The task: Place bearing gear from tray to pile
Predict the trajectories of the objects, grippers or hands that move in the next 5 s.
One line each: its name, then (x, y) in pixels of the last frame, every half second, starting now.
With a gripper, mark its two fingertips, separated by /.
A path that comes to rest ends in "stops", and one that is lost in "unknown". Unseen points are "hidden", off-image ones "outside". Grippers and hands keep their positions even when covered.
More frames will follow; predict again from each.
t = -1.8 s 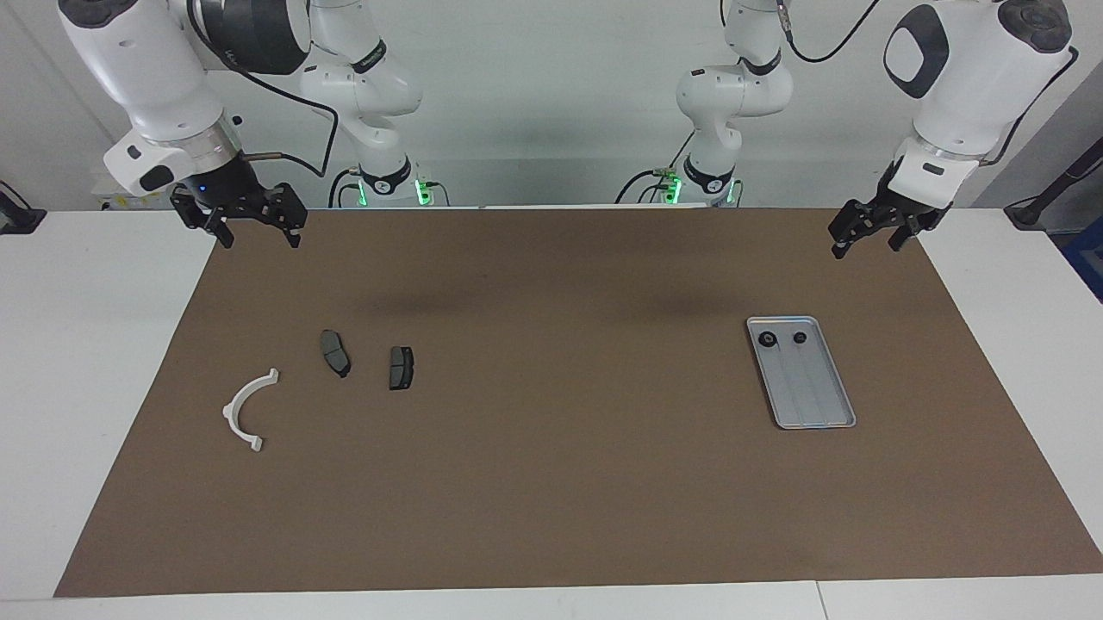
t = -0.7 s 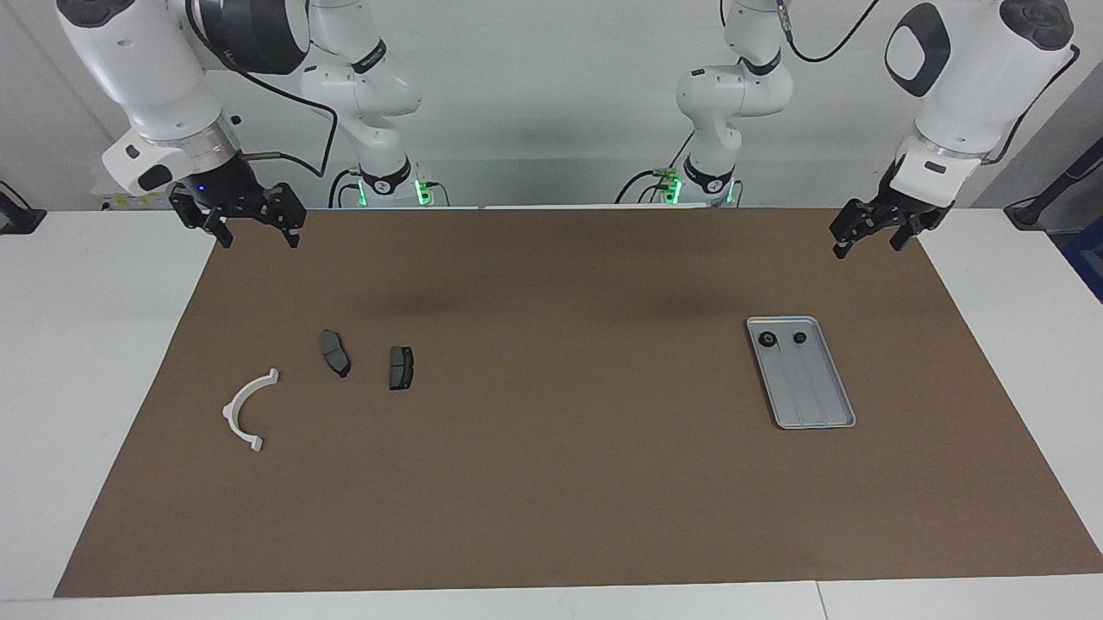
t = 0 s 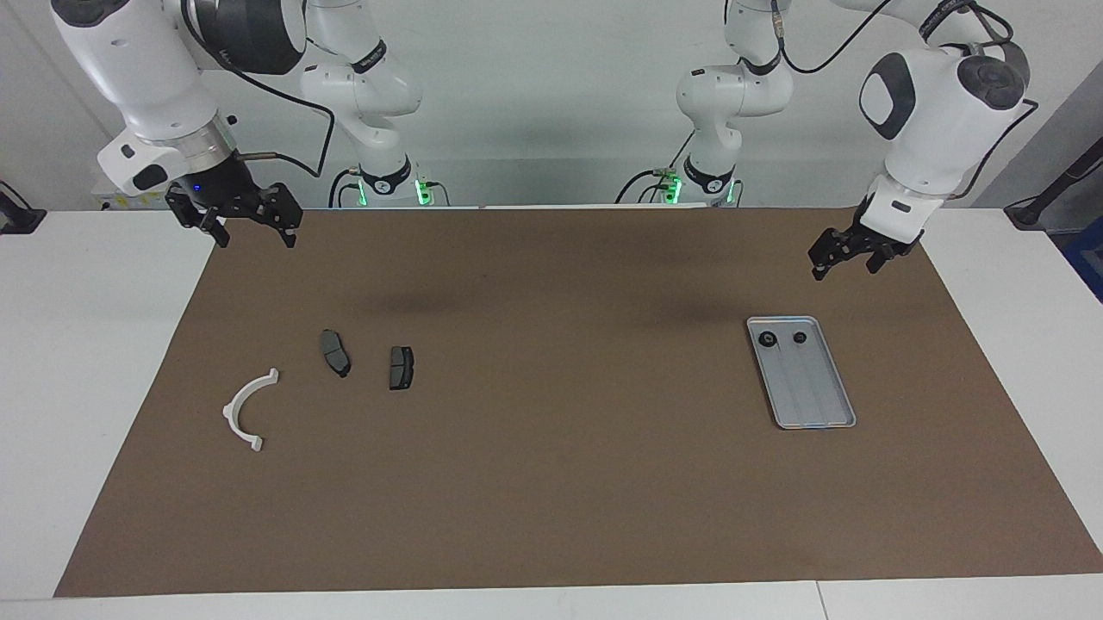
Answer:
larger black bearing gear: (767, 339) (767, 339) (767, 339) (767, 339) (767, 339) (767, 339) (767, 339) (767, 339) (768, 340) (748, 343) (709, 344)
robot's left gripper: (821, 275)/(871, 268) (798, 312)/(830, 305) (779, 329)/(804, 321) (754, 342)/(778, 334) (757, 342)/(781, 334) (759, 340)/(783, 332) (762, 340)/(786, 332) (759, 343)/(780, 336) (762, 343)/(777, 338) (758, 349)/(772, 343) (676, 349)/(690, 341)
robot's right gripper: (227, 242)/(288, 243) (228, 243)/(290, 243) (225, 243)/(286, 243) (219, 244)/(281, 244) (221, 246)/(283, 245) (226, 247)/(288, 245) (228, 249)/(289, 247) (228, 249)/(290, 248) (228, 249)/(290, 247) (235, 255)/(297, 254) (241, 261)/(303, 259)

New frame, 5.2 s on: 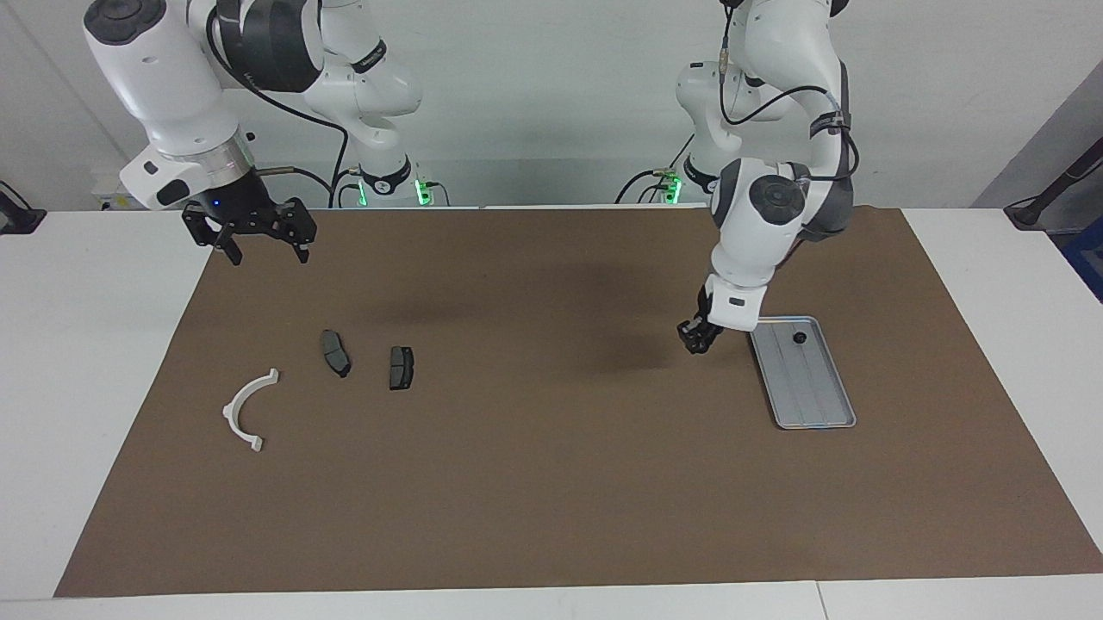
larger black bearing gear: (695, 344) (543, 347) (522, 359) stops
robot's left gripper: (641, 343)/(655, 335) (540, 351)/(555, 343) (518, 363)/(533, 355) (517, 371)/(531, 363) (513, 373)/(534, 360) (556, 367)/(592, 340) (658, 332)/(697, 313) (756, 325)/(795, 318) (786, 332)/(815, 328) (797, 336)/(814, 333) (794, 337)/(810, 334)
robot's right gripper: (242, 262)/(303, 260) (242, 268)/(303, 267) (252, 283)/(311, 281) (254, 295)/(313, 293) (254, 297)/(313, 295) (267, 336)/(324, 333) (393, 378)/(446, 377) (482, 360)/(531, 360) (494, 365)/(540, 366) stops

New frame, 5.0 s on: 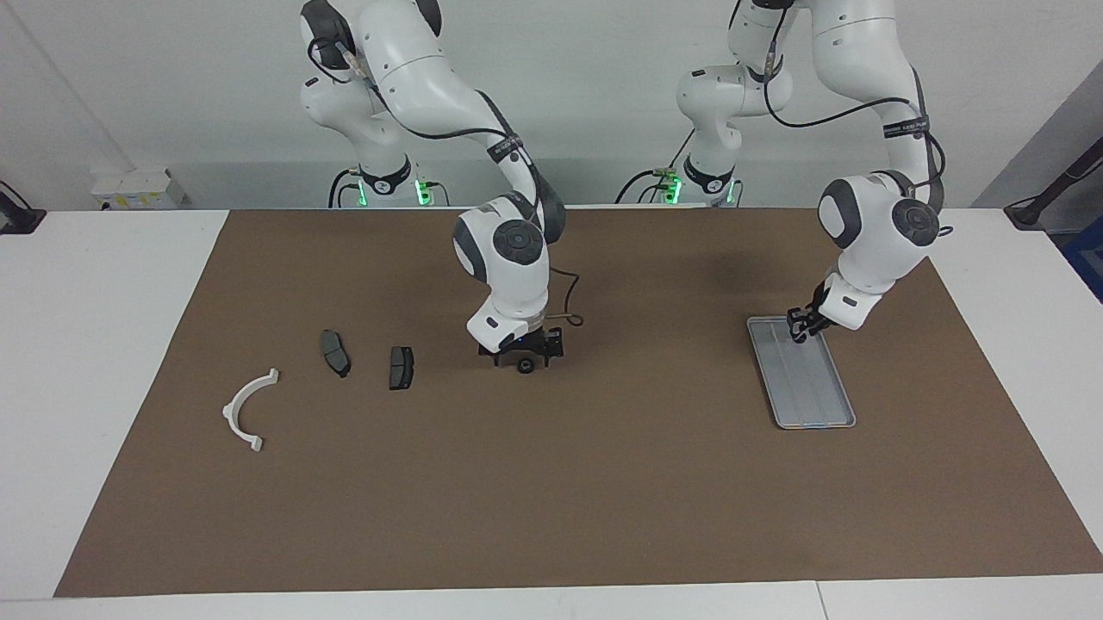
larger black bearing gear: (526, 365) (525, 366) (509, 374) (466, 389) (289, 419) (303, 425) stops
smaller black bearing gear: (800, 338) (800, 338) (800, 338) (800, 338) (800, 338) (798, 345) (740, 347) (637, 345) (569, 379) stops
robot's left gripper: (794, 337)/(811, 334) (792, 336)/(808, 333) (788, 336)/(805, 332) (787, 336)/(804, 333) (791, 335)/(799, 334) (791, 343)/(799, 341) (719, 346)/(727, 342) (608, 347)/(615, 343) (559, 378)/(567, 373) stops
robot's right gripper: (498, 363)/(544, 364) (502, 366)/(543, 366) (517, 369)/(534, 370) (431, 400)/(451, 400) (278, 424)/(299, 420) (297, 428)/(316, 425) (294, 427)/(325, 421) (307, 425)/(359, 415) stops

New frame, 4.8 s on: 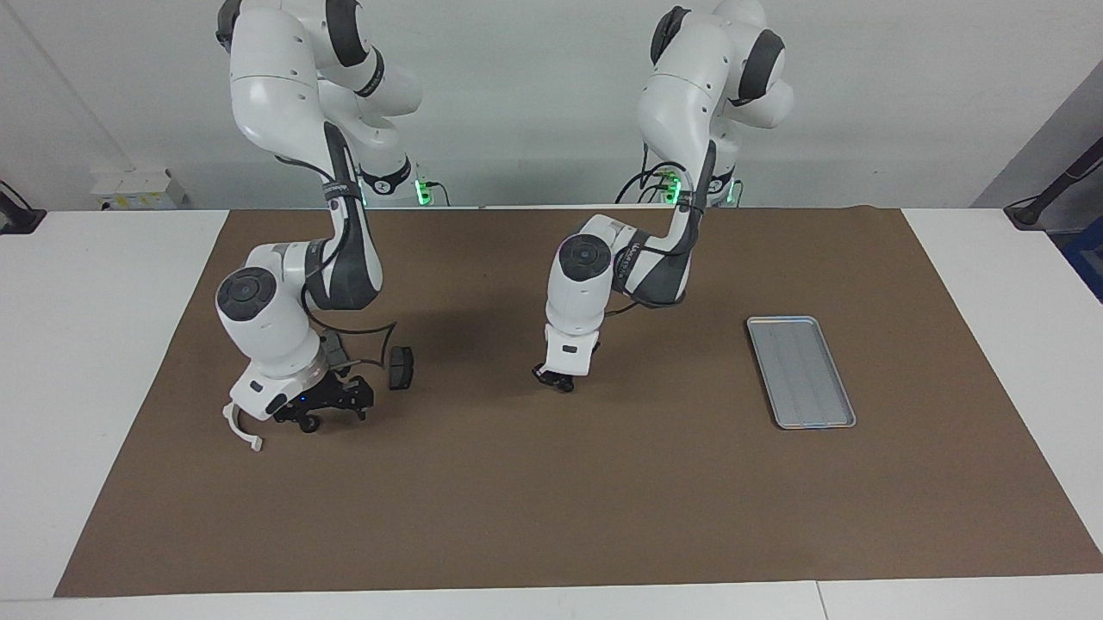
robot's left gripper: (557, 385)/(564, 380) (557, 387)/(565, 381) (561, 390)/(595, 364) (663, 365)/(696, 335) (781, 308)/(818, 283) (842, 255)/(882, 237) (841, 247)/(883, 231) (845, 252)/(891, 240) stops
robot's right gripper: (308, 425)/(360, 417) (308, 426)/(360, 417) (311, 425)/(363, 419) (438, 377)/(488, 381) (543, 321)/(588, 323) (548, 344)/(591, 341) (537, 362)/(581, 357) (540, 377)/(582, 372) (539, 383)/(581, 379) (543, 390)/(585, 386) (563, 391)/(575, 389)

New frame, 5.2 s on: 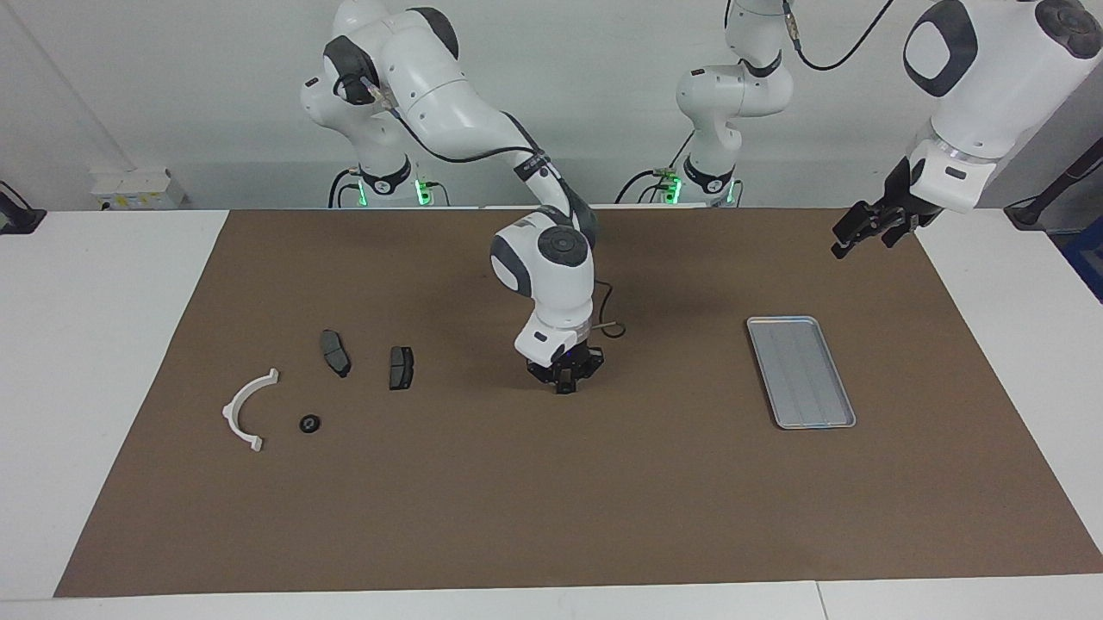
smaller black bearing gear: (565, 387) (480, 424) (362, 447) (353, 434) (347, 421) stops
robot's right gripper: (560, 391)/(572, 389) (469, 431)/(483, 429) (355, 452)/(370, 449) (363, 437)/(377, 434) (340, 424)/(353, 420) (345, 418)/(358, 415) (343, 420)/(369, 414) (301, 401)/(353, 392) (246, 341)/(311, 334) (236, 235)/(303, 233) (263, 221)/(329, 218)

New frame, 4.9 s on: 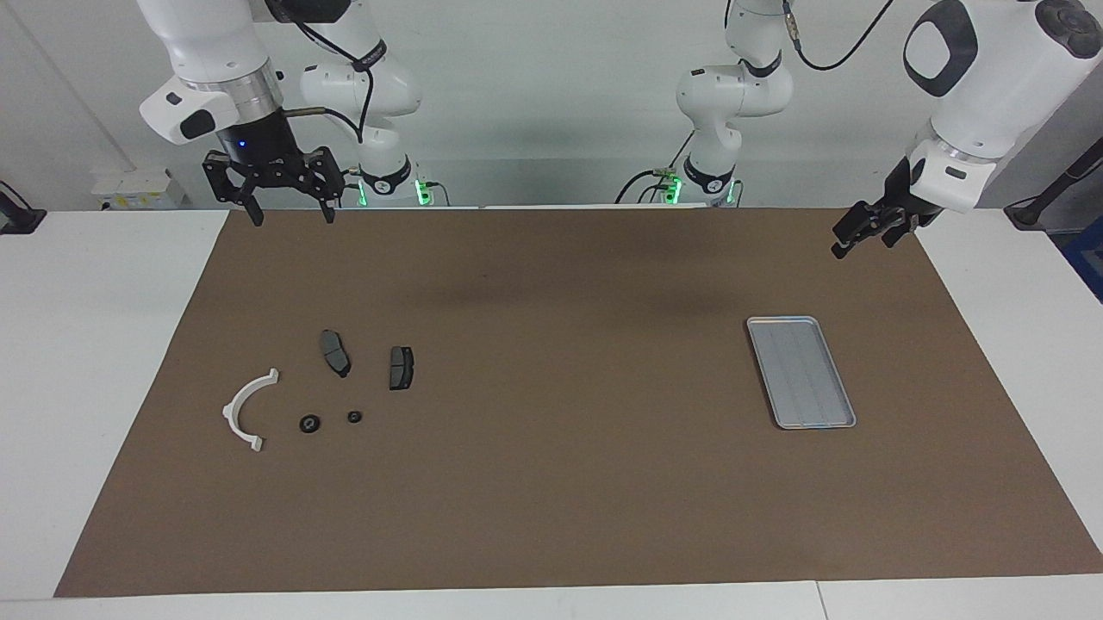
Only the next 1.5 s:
robot's right gripper: (261, 221)/(327, 219) (256, 222)/(322, 220) (247, 221)/(312, 220) (222, 219)/(285, 222)

